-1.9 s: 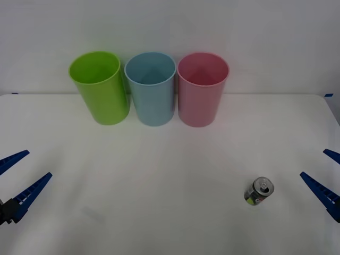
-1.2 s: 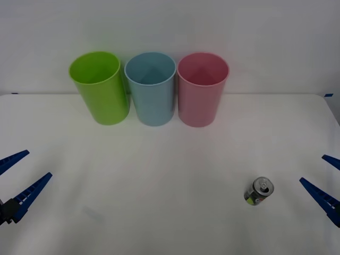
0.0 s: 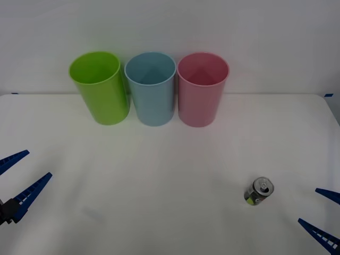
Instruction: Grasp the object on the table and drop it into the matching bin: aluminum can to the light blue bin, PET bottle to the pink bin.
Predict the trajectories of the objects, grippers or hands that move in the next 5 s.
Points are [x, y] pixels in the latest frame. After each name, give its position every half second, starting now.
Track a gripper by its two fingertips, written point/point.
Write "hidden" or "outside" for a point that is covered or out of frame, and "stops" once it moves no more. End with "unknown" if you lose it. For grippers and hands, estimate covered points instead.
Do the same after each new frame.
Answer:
black aluminum can: [259, 191] [259, 191] [259, 191] [259, 191] [259, 191] [259, 191] [259, 191] [258, 191] [257, 186] [257, 172] [255, 151]
robot's right gripper: [303, 217]/[319, 190] [291, 225]/[306, 198] [271, 218]/[285, 193] [255, 209]/[272, 187] [246, 203]/[264, 183] [240, 200]/[259, 179] [239, 198]/[257, 177] [246, 189]/[250, 184] [248, 182]/[249, 181] [247, 168]/[248, 167] [242, 147]/[244, 145]

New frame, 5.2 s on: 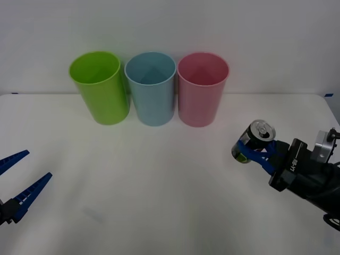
black aluminum can: [253, 141] [240, 111] [222, 79] [203, 55] [183, 41] [165, 37] [153, 36] [153, 61] hidden hidden hidden
robot's right gripper: [241, 136]/[242, 135] [229, 101]/[230, 99] [211, 72]/[212, 71] [191, 48]/[192, 46] [173, 36]/[174, 36] [155, 34]/[157, 33] [144, 32]/[145, 32] [140, 34]/[149, 30] [132, 37]/[159, 25] [140, 39]/[165, 27] [159, 47]/[181, 32]

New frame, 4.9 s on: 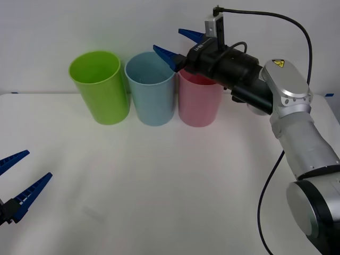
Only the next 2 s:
robot's right gripper: [156, 45]/[179, 31] [184, 61]/[205, 44] [209, 80]/[231, 63] [232, 107]/[254, 89] [252, 130]/[276, 112]

